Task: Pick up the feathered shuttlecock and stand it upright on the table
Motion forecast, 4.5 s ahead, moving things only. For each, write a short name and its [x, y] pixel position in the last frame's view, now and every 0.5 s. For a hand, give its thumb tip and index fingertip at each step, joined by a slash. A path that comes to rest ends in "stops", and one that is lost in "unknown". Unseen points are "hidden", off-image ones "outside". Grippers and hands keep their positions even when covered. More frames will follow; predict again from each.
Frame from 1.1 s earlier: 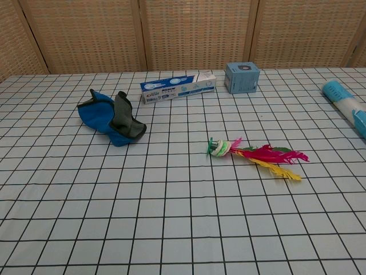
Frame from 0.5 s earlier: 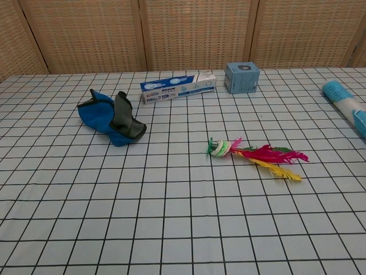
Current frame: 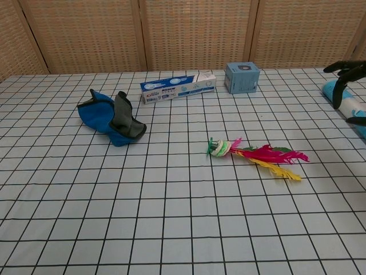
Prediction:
colorful feathered shuttlecock: [257, 156] [257, 156] [257, 156] [258, 153] [261, 144] [322, 103] [303, 111] [299, 112] [295, 113] [295, 113]
five-fingered robot hand: [347, 120]/[336, 108] [299, 148]/[292, 137] [291, 159]/[286, 151] [294, 151]/[294, 147] [296, 132]/[296, 128] [331, 65]/[329, 61] [330, 95]/[329, 91] [334, 111]/[318, 80] [344, 111]/[308, 37] outside

